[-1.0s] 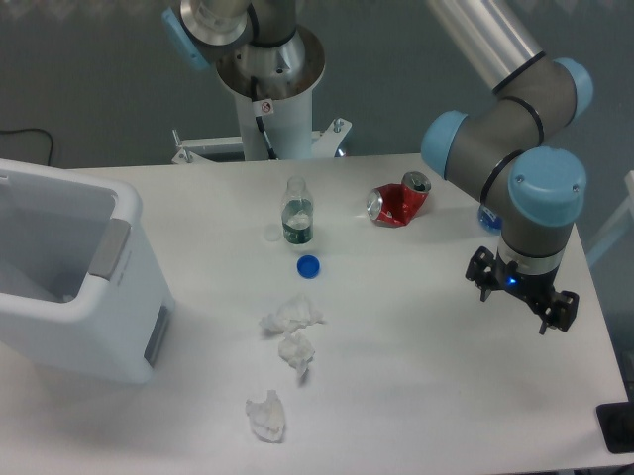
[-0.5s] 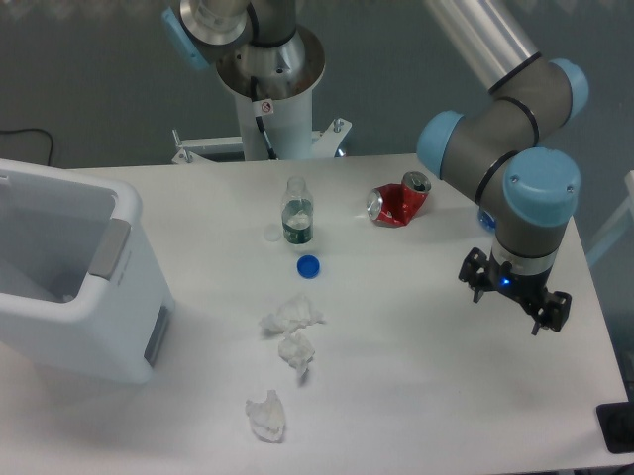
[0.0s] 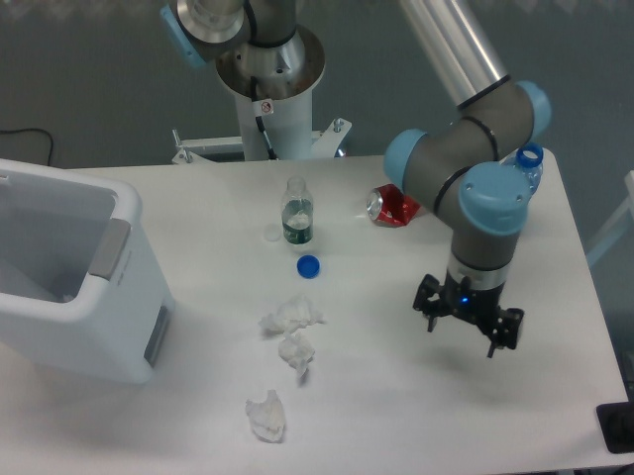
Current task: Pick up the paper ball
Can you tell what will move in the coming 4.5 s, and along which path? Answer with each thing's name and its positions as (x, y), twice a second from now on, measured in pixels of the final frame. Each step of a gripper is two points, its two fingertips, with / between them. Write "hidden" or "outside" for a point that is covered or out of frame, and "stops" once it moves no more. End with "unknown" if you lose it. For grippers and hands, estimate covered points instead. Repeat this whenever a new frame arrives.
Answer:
white crumpled paper ball: (266, 418) (266, 418) (266, 418) (266, 418) (266, 418) (266, 419) (266, 420) (291, 409) (316, 397) (336, 389)
gripper: (493, 351)/(436, 329) (433, 365)/(383, 338) (393, 387)/(340, 365) (324, 404)/(277, 376) (298, 431)/(250, 403) (297, 431)/(250, 404) (294, 431)/(254, 410) (274, 422)/(274, 422) (285, 415)/(285, 415) (353, 383)/(353, 383)

